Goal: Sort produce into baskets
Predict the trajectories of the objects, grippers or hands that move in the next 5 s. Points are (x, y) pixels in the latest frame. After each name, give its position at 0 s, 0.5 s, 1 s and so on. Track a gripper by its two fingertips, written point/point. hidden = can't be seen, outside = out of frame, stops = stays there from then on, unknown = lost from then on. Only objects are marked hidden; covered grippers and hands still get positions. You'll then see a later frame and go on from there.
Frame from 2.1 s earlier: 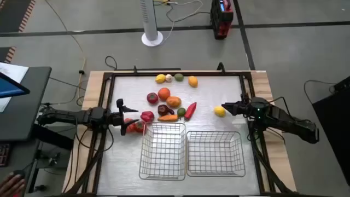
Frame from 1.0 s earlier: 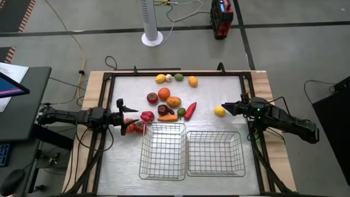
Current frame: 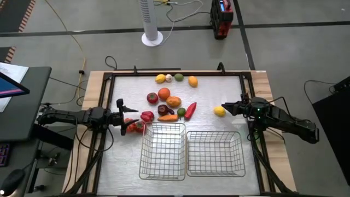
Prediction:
robot's left gripper: (139, 112)/(139, 120) (139, 112)/(139, 120) (130, 106)/(130, 114) (129, 102)/(125, 106) (131, 99)/(128, 101) (133, 99)/(131, 101) (131, 109)/(134, 112) (132, 117)/(138, 124) (127, 110)/(130, 121) (128, 115)/(131, 128) (125, 119)/(129, 131)
robot's right gripper: (221, 105)/(225, 104) (221, 105)/(225, 104) (221, 104)/(224, 104) (222, 99)/(222, 102) (223, 98)/(222, 101) (227, 97)/(223, 97) (219, 95)/(220, 91) (211, 89)/(214, 79) (208, 95)/(211, 84) stops

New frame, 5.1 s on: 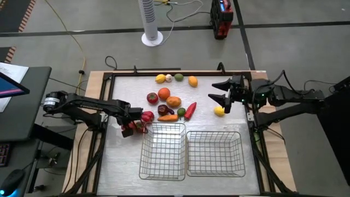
small orange pumpkin: (129, 125) (129, 121) (136, 117) (150, 128) (166, 143) (162, 148) stops
red tomato: (141, 127) (141, 127) (141, 127) (141, 127) (141, 127) (141, 127) (141, 127) (140, 127) (139, 123) (149, 109) (181, 123)
robot's left gripper: (125, 119)/(129, 131) (123, 119)/(127, 129) (134, 114)/(138, 123) (147, 127)/(150, 139) (134, 118)/(139, 130) (131, 122)/(136, 133) (137, 118)/(143, 130) (139, 121)/(144, 133) (137, 120)/(140, 129) (147, 103)/(152, 111) (184, 117)/(185, 127)
robot's right gripper: (208, 95)/(212, 85) (208, 94)/(212, 84) (206, 95)/(211, 85) (206, 96)/(210, 86) (206, 96)/(211, 86) (206, 96)/(211, 86) (206, 96)/(210, 87) (206, 96)/(210, 87) (206, 96)/(210, 86) (206, 93)/(211, 84) (210, 84)/(216, 76)

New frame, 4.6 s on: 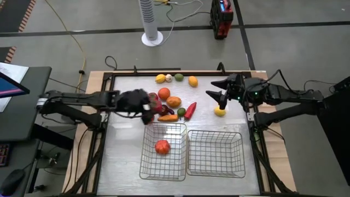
red tomato: (155, 106) (188, 127) (195, 138) (203, 148) stops
red bell pepper: (147, 117) (147, 117) (147, 117) (147, 117) (147, 117) (147, 117) (148, 117) (148, 118) (149, 120) (151, 112) (152, 108)
robot's left gripper: (155, 103)/(159, 111) (187, 123)/(188, 133) (192, 131)/(192, 142) (196, 130)/(195, 144) (165, 107)/(167, 119) (141, 108)/(144, 117) (143, 109)/(145, 119) (147, 112)/(145, 123) (150, 114)/(148, 125) (148, 113)/(148, 121) (152, 102)/(153, 110)
robot's right gripper: (206, 91)/(211, 83) (213, 80)/(218, 74) (217, 78)/(221, 72) (215, 79)/(220, 73) (216, 79)/(220, 73) (211, 84)/(215, 78) stops

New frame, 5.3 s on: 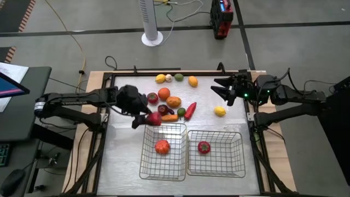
small orange pumpkin: (162, 147) (166, 153) stops
red bell pepper: (154, 119) (162, 137) stops
red tomato: (153, 98) (153, 98) (153, 98) (151, 98) (149, 98) (154, 101) (167, 111) (181, 121) (192, 135) (198, 152) (199, 159)
robot's left gripper: (153, 115)/(153, 124) (147, 105)/(151, 115) (148, 91)/(155, 99) (150, 90)/(157, 99) (147, 93)/(153, 101) (148, 92)/(153, 98) (164, 96)/(163, 104) (179, 113)/(179, 123) (192, 129)/(191, 140) (192, 128)/(190, 142) (173, 104)/(174, 118)
robot's right gripper: (211, 87)/(214, 80) (211, 87)/(214, 80) (207, 88)/(210, 81) (205, 89)/(208, 82) (205, 89)/(208, 82) (205, 89)/(209, 82) (205, 89)/(209, 82) (205, 86)/(208, 79) (206, 84)/(209, 77) (206, 84)/(209, 78) (204, 100)/(210, 93)

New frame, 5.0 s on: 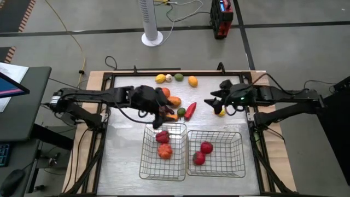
red tomato: (207, 148) (212, 150) (216, 152) (219, 153) stops
yellow lemon: (220, 111) (220, 111) (221, 111) (219, 112) (213, 114) (207, 117) (205, 130) (199, 146) (194, 152) stops
robot's left gripper: (173, 104)/(174, 118) (154, 98)/(158, 108) (142, 99)/(147, 106) (140, 98)/(144, 104) (141, 97)/(143, 102) (141, 94)/(143, 99) (140, 94)/(143, 98) (140, 93)/(143, 97) (145, 99)/(148, 105) (149, 102)/(153, 107) (144, 91)/(150, 93)
robot's right gripper: (204, 100)/(210, 93) (209, 108)/(216, 101) (213, 110)/(220, 101) (218, 118)/(223, 110) (216, 120)/(220, 114) (205, 119)/(209, 113) (207, 140)/(208, 132) (204, 145)/(206, 135) (192, 124)/(196, 116) (187, 110)/(191, 102) (194, 113)/(192, 103)

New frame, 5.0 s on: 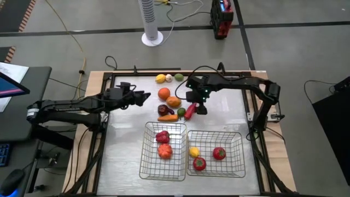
red chili pepper: (190, 111) (190, 111) (191, 112) (189, 111) (191, 108) (193, 112) (203, 122) (213, 132) (196, 130) (180, 132) (171, 137)
robot's left gripper: (144, 91)/(150, 93) (145, 92)/(151, 94) (146, 94)/(152, 97) (146, 93)/(151, 96) (144, 91)/(149, 93) (141, 88)/(145, 89) (140, 86)/(145, 88) (140, 85)/(145, 87) (140, 86)/(145, 87) (140, 84)/(144, 84) (140, 88)/(145, 88)
robot's right gripper: (194, 113)/(192, 103) (193, 109)/(191, 97) (193, 117)/(189, 106) (192, 114)/(190, 107) (196, 110)/(195, 105) (198, 116)/(197, 110) (211, 130)/(209, 124) (218, 137)/(217, 132) (205, 134)/(204, 129) (182, 130)/(179, 124) (173, 122)/(169, 112)

